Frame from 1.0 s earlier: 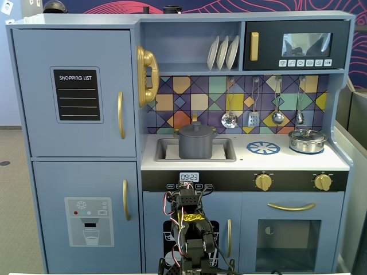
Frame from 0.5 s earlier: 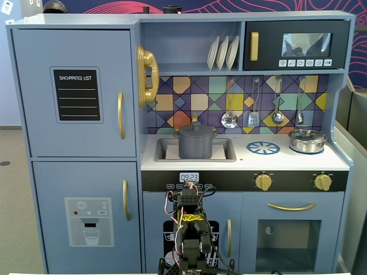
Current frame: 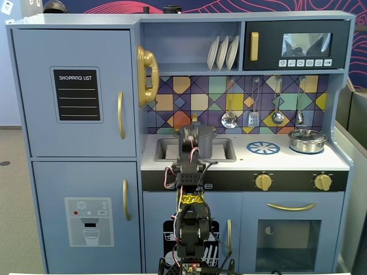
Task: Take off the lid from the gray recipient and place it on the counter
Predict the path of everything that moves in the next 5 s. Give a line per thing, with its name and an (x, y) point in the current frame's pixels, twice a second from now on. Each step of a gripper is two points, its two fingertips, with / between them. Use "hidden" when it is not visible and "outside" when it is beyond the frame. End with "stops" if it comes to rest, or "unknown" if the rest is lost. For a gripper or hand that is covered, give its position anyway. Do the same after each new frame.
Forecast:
gray pot lid: (196, 129) (196, 129) (196, 129) (196, 129) (196, 129) (196, 129) (197, 128) (209, 120) (243, 128) (255, 145) (258, 155)
black robot gripper: (188, 154)/(193, 154) (182, 131)/(195, 131) (180, 125)/(199, 126) (183, 124)/(199, 125) (188, 124)/(200, 124) (192, 124)/(200, 124) (192, 121)/(199, 121) (204, 114)/(211, 115) (239, 123)/(246, 125) (251, 140)/(258, 141) (253, 149)/(263, 152)

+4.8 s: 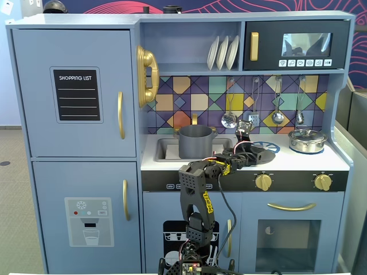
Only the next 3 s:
black robot gripper: (255, 150)/(262, 151) (251, 149)/(265, 153) (239, 131)/(252, 135) (208, 165)/(217, 167) (189, 192)/(195, 193) (189, 197)/(194, 197) (189, 197)/(194, 197)

